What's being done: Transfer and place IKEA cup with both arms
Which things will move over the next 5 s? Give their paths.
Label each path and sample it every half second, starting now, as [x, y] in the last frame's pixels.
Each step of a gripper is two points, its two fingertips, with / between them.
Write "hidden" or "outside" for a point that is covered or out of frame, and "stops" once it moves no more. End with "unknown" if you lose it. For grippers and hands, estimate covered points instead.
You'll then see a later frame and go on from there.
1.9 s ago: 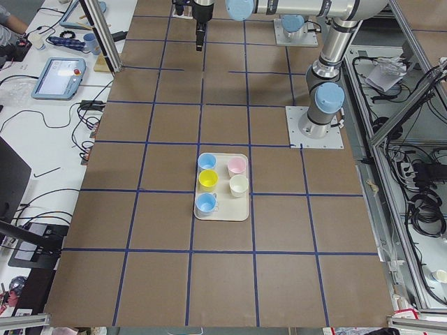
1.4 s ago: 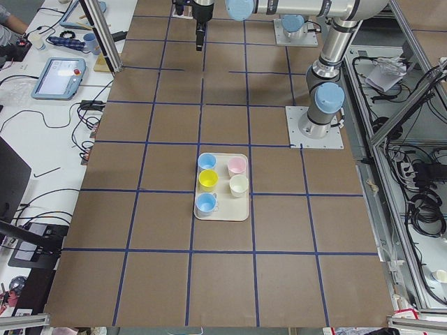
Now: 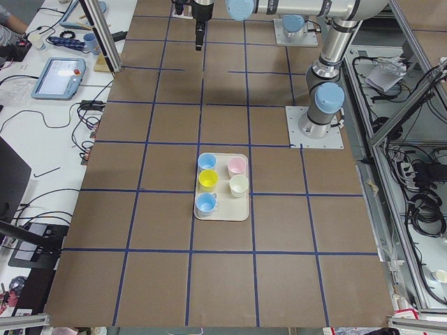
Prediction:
robot's left gripper: [198, 51]/[199, 37] [199, 52]/[199, 36] [203, 27]/[201, 4] outside outside outside outside outside outside outside outside

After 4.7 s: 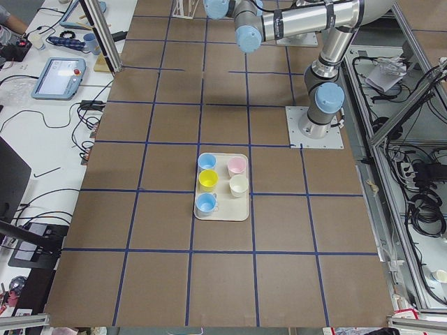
grey cup: hidden hidden hidden hidden hidden hidden [196, 18] [200, 49] [205, 88] [212, 124] [219, 164]
robot's left gripper: outside outside outside outside outside outside [195, 14]/[195, 12] [199, 51]/[199, 50] [205, 85]/[205, 85] [219, 129]/[219, 128] [225, 165]/[226, 164]

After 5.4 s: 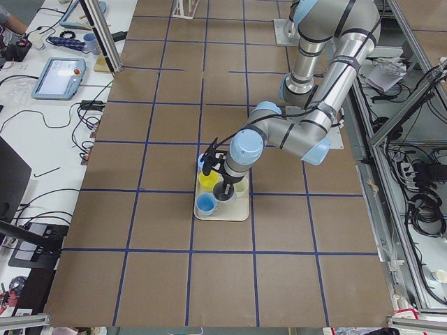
grey cup: [224, 193] [225, 199] [226, 204] [227, 202] [229, 202] stops
robot's left gripper: [227, 185]/[227, 184] [229, 194]/[229, 193] [229, 196]/[229, 195] [229, 194]/[229, 193] [227, 194]/[227, 188] [220, 192]/[222, 172] [209, 155]/[211, 135] [202, 107]/[202, 90] [198, 63]/[197, 49] [202, 53]/[202, 39] [200, 53]/[201, 38]

